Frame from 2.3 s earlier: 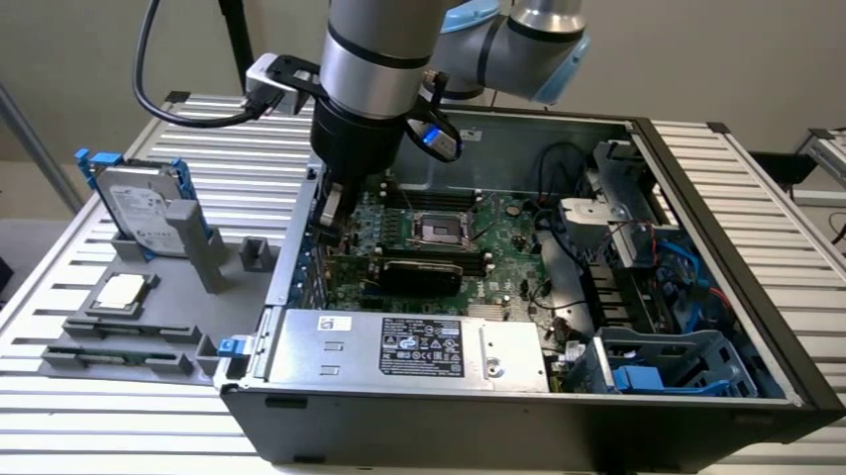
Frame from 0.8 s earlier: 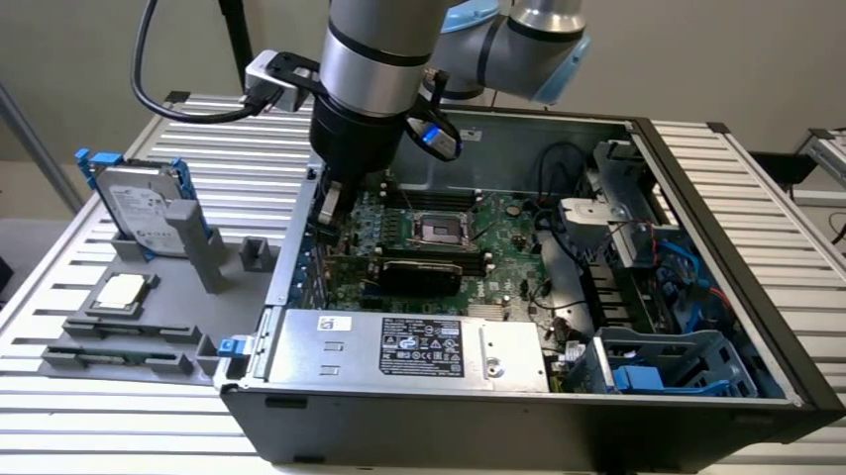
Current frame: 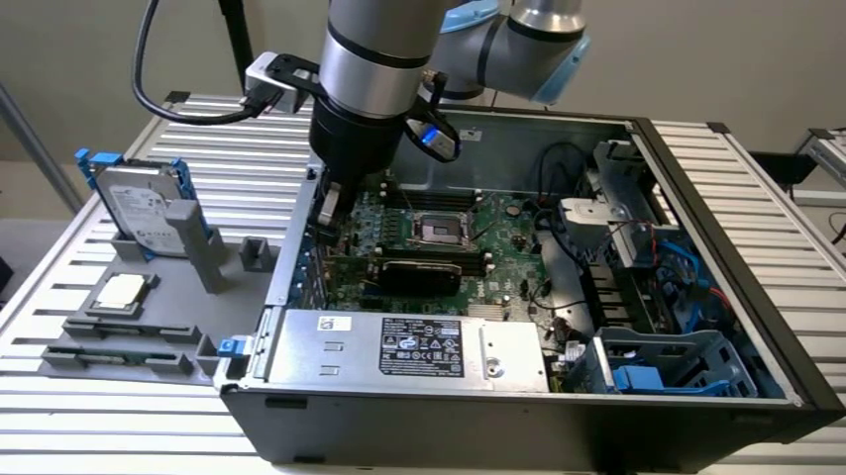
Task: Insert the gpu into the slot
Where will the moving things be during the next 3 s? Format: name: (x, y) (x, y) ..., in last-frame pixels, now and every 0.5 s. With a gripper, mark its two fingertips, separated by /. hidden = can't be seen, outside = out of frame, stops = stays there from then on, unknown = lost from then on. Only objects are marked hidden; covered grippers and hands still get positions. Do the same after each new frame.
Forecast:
gripper: (327, 239)/(327, 240) (327, 238)/(327, 238) (334, 236)/(334, 236) (349, 239)/(349, 239) (364, 240)/(364, 241) (377, 239)/(376, 240) (396, 237)/(396, 237)

